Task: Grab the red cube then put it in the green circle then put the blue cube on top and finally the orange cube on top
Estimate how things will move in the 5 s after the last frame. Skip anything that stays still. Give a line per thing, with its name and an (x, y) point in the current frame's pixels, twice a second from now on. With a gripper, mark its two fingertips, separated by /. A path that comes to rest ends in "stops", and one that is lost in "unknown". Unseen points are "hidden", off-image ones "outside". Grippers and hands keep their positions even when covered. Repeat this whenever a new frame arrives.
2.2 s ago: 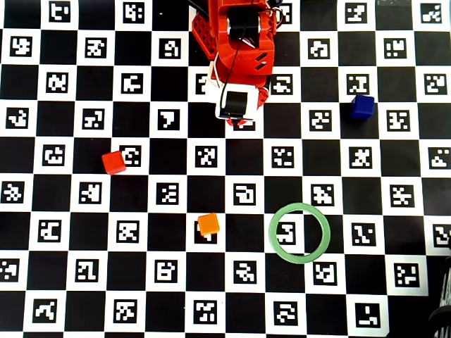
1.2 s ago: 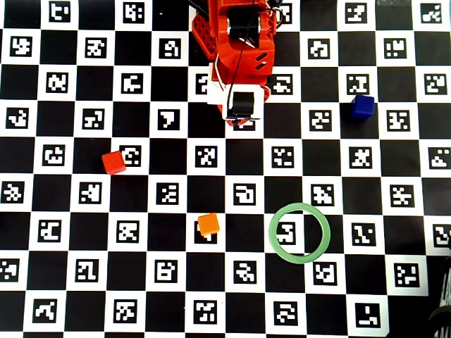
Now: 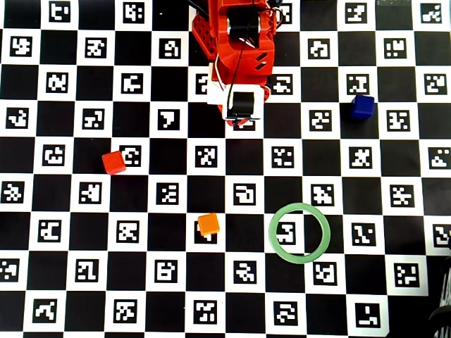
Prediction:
red robot gripper: (237, 125)/(235, 123) (238, 125)/(234, 123) (238, 125)/(234, 123) (239, 125)/(234, 123) (230, 129)/(225, 124) (177, 160)/(176, 140) (136, 180)/(138, 148) (120, 182)/(122, 146) (111, 184)/(112, 145) (113, 187)/(112, 145) (116, 191)/(113, 146)

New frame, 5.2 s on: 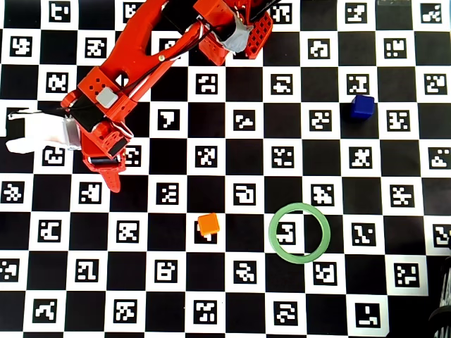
red robot gripper: (117, 192)/(113, 146) (116, 195)/(112, 148) (115, 198)/(112, 151) (117, 200)/(112, 152) (122, 200)/(112, 153) (127, 200)/(113, 153) (124, 189)/(113, 154) (122, 177)/(115, 153) (136, 171)/(131, 149) (190, 175)/(187, 153) (271, 203)/(271, 180)

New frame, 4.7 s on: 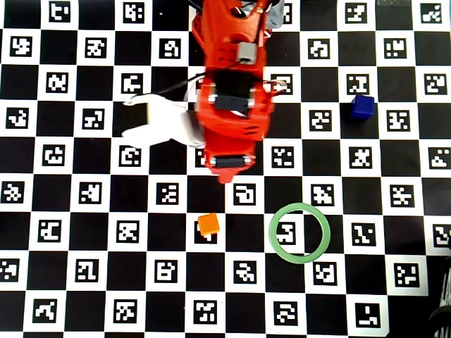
red robot gripper: (225, 183)/(224, 161) (302, 217)/(302, 194) (323, 237)/(321, 214) (315, 254)/(313, 231) (314, 254)/(312, 231) (312, 253)/(310, 230) (306, 249)/(304, 226) (300, 245)/(298, 223) stops

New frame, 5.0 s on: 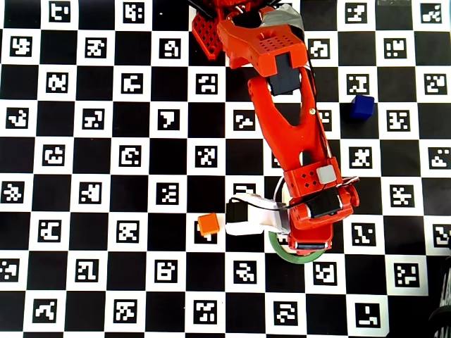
red robot gripper: (300, 247)/(297, 223) (300, 258)/(297, 222) (300, 259)/(297, 216) (300, 259)/(297, 211) (288, 241)/(288, 189) (265, 196)/(271, 144) (287, 156)/(296, 108) (341, 119)/(347, 73) (380, 114)/(376, 69) (386, 118)/(383, 73) (386, 125)/(382, 80)

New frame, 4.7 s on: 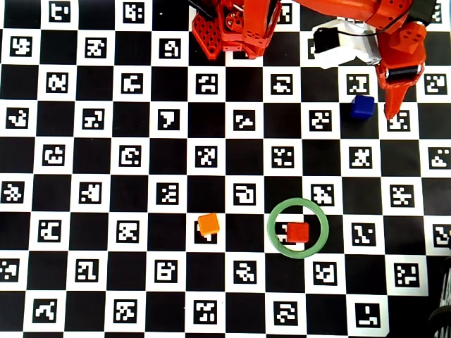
blue cube: (362, 108) (362, 108) (362, 108) (362, 108) (362, 108) (362, 108) (362, 108) (362, 108) (362, 108) (359, 110) (353, 115)
red robot gripper: (388, 119)/(386, 74) (384, 130)/(380, 84) (374, 134)/(371, 90) (368, 139)/(366, 95) (366, 143)/(363, 99) (364, 142)/(363, 98) (362, 141)/(362, 97) (362, 142)/(362, 97) (358, 143)/(360, 100) (358, 134)/(360, 101) (355, 132)/(358, 106)

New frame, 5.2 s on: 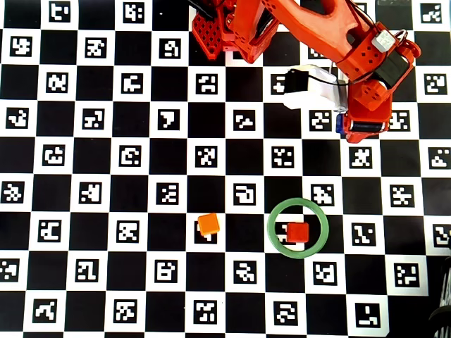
blue cube: (347, 124) (328, 125) (340, 169) (321, 206) (314, 228) (304, 235) stops
red robot gripper: (350, 141)/(353, 114) (338, 143)/(333, 116) (352, 188)/(346, 161) (329, 225)/(327, 197) (321, 247)/(319, 219) (311, 255)/(309, 227) (308, 256)/(306, 227) stops

